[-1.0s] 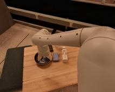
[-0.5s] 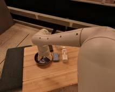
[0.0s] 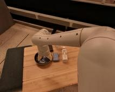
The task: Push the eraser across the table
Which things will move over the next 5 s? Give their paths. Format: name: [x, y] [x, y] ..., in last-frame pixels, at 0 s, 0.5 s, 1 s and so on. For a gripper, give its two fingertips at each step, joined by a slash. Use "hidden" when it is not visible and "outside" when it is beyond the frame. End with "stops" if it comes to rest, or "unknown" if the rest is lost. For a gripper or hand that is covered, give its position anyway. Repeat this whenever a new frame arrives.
robot's right gripper: [39, 61]/[51, 60] [39, 61]/[51, 60] [43, 61]/[48, 60] [45, 60]/[46, 60] [50, 55]/[51, 55] [51, 54]/[52, 54] [54, 53]/[55, 53] [54, 48]/[55, 48] [54, 50]/[55, 49] [54, 50]/[54, 50] [52, 52]/[53, 52]

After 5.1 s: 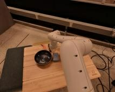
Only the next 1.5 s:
black rectangular block: [50, 48] [50, 47] [49, 46] [48, 44]
robot's right gripper: [52, 52]/[53, 52] [52, 52]/[53, 52] [52, 49]/[52, 49] [50, 45]/[51, 45]

